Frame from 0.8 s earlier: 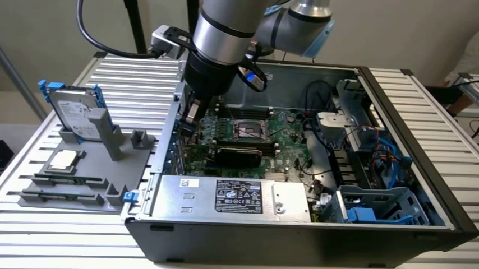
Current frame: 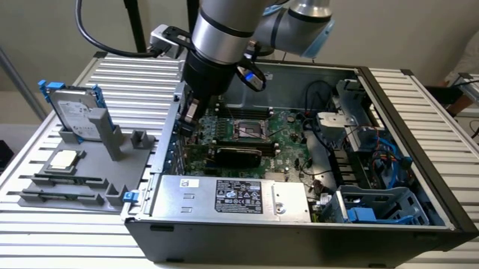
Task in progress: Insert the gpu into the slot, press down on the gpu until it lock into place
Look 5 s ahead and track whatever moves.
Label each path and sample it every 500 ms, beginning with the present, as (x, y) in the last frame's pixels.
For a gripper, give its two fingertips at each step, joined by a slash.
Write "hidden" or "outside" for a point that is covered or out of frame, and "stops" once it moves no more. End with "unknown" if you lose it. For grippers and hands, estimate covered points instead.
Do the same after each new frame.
gripper: (185, 133)/(185, 133) (185, 133)/(185, 133) (184, 134)/(184, 134) (184, 134)/(184, 135) (184, 132)/(184, 133) (188, 129)/(188, 130) (193, 129)/(193, 129) (199, 129)/(199, 129) (204, 130)/(204, 130) (209, 130)/(209, 130) (213, 131)/(213, 131)

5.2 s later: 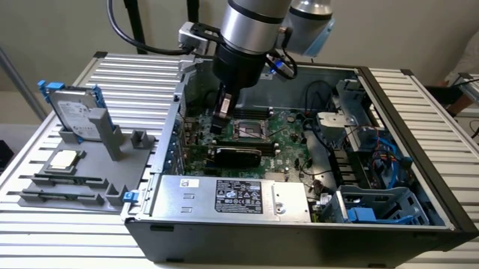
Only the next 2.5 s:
gripper: (215, 131)/(215, 131) (220, 131)/(220, 132) (224, 131)/(224, 132) (228, 132)/(228, 132) stops

